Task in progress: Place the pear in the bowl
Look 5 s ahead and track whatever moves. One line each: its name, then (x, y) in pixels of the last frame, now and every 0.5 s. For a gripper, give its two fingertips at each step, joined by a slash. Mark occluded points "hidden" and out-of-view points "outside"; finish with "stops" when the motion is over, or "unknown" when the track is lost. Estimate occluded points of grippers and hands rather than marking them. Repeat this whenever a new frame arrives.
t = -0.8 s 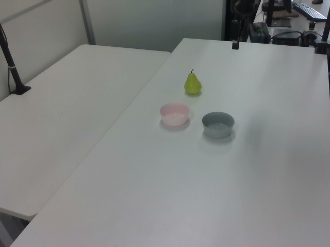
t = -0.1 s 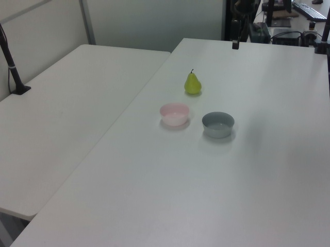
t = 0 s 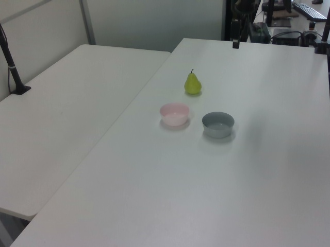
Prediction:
green pear: (193, 84) (193, 84) (193, 84) (193, 84) (193, 84) (193, 84) (192, 84) (191, 83) (190, 75) (190, 65) (182, 75)
gripper: (244, 37)/(236, 48) (240, 37)/(232, 47) (227, 52)/(219, 61) (214, 62)/(206, 72) (205, 71)/(197, 80) (198, 73)/(190, 83) (195, 78)/(188, 87) (193, 80)/(187, 87) (190, 69)/(184, 76) (193, 61)/(187, 68) (184, 70)/(177, 77)

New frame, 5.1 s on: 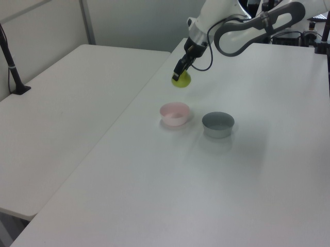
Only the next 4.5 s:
green pear: (181, 77) (178, 88) (179, 96) (177, 99) (174, 104) (175, 110) stops
gripper: (182, 72)/(175, 79) (179, 83)/(171, 90) (181, 93)/(174, 101) (178, 94)/(171, 102) (175, 99)/(168, 106) (175, 99)/(168, 109) (177, 98)/(167, 108) (182, 86)/(171, 97) (201, 64)/(190, 75) (230, 49)/(224, 61)

